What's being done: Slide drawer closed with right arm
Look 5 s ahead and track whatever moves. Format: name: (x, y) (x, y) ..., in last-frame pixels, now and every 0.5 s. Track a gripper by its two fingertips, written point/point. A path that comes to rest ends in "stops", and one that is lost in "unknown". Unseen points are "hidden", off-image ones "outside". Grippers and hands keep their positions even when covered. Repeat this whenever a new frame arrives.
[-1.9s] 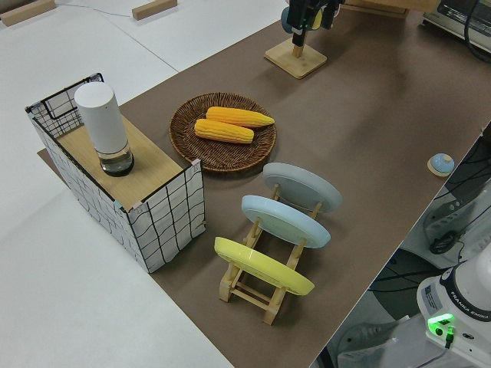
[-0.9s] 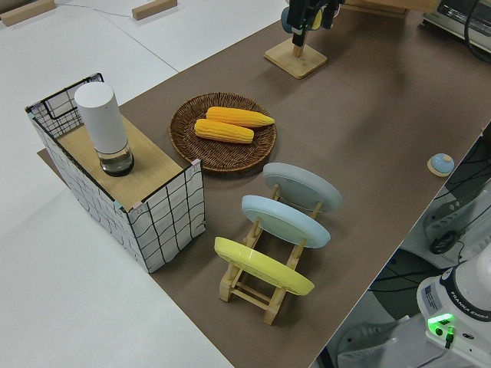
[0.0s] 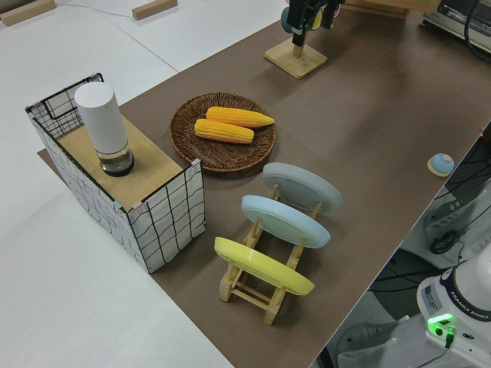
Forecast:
robot gripper: outside outside outside outside outside outside (400, 7)/(404, 7) (392, 6)/(395, 6) (385, 4)/(388, 5) (383, 3)/(386, 4) outside

